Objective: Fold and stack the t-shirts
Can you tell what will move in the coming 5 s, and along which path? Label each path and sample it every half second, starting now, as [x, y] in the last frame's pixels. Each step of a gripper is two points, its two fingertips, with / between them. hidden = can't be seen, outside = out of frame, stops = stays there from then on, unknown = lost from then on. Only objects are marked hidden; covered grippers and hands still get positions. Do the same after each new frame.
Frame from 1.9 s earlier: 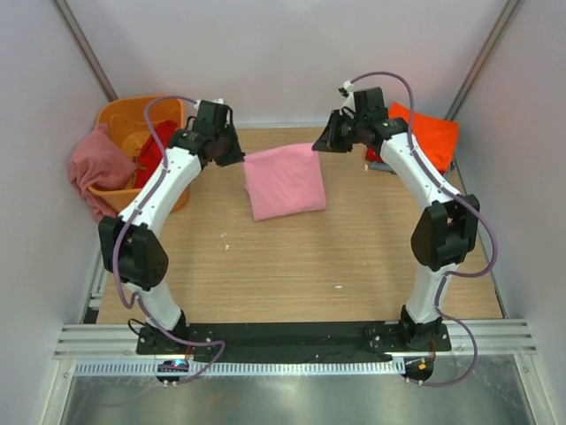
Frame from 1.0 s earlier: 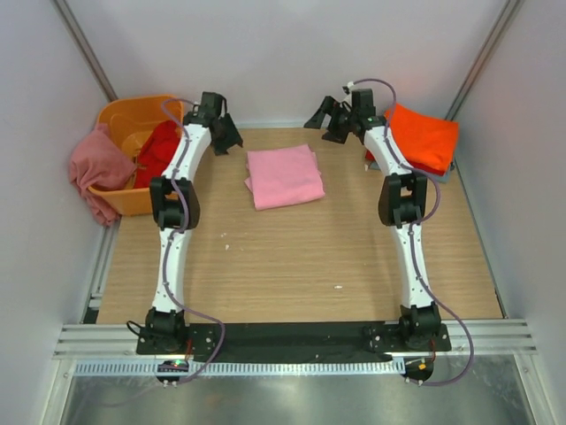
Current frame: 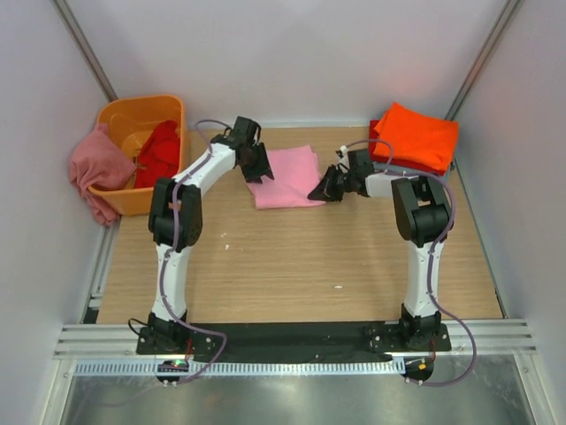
folded pink t-shirt: [286, 178] [291, 210] [292, 212] [292, 212] [292, 212] [292, 212] [292, 212] [292, 212] [283, 216] [325, 167] [353, 133]
robot's left gripper: [264, 181]/[274, 177] [261, 220]/[270, 218] [252, 204]/[266, 202] [260, 234]/[270, 232] [250, 251]/[260, 250] [219, 221]/[236, 220] [187, 240]/[209, 240] [185, 240]/[208, 239] [183, 240]/[206, 239] stops
robot's right gripper: [309, 197]/[309, 197] [314, 242]/[315, 242] [321, 184]/[334, 186] [315, 199]/[316, 199] [315, 190]/[325, 195] [338, 169]/[357, 177] [331, 193]/[347, 203] [317, 193]/[329, 201] [313, 206]/[313, 206] [335, 133]/[336, 133] [359, 110]/[359, 110]

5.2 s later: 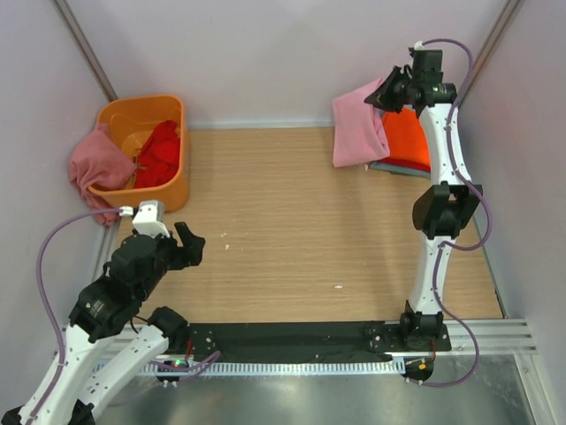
folded pink t-shirt: [359, 126] [378, 111] [404, 119] [408, 128] [407, 134] [409, 135] [409, 135] [409, 135] [411, 133] [415, 131] [419, 136]
robot's right gripper: [368, 100]/[368, 100] [385, 81]/[385, 81] [425, 95]/[426, 96] [436, 105]/[436, 105] [434, 111]/[438, 121] [435, 119]/[446, 137] [439, 143]/[453, 162] [419, 159]/[430, 175] [423, 164]/[424, 164] [446, 151]/[446, 152] [440, 164]/[445, 171]

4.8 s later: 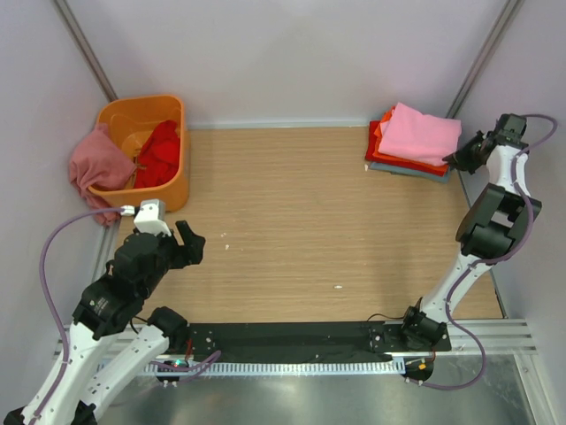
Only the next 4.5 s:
robot's left gripper: [180, 240]/[204, 238] [181, 240]/[205, 238] [181, 240]/[205, 238] [181, 240]/[207, 238] [179, 241]/[211, 238] [181, 236]/[213, 234] [170, 215]/[202, 209] [155, 220]/[184, 210] [150, 216]/[176, 203] [155, 219]/[179, 207]
robot's right gripper: [446, 160]/[446, 161] [434, 169]/[445, 183] [448, 171]/[467, 189] [413, 160]/[432, 175] [342, 191]/[358, 196] [325, 217]/[343, 222] [384, 183]/[411, 199] [380, 179]/[408, 194] [379, 184]/[406, 199] [389, 186]/[417, 202]

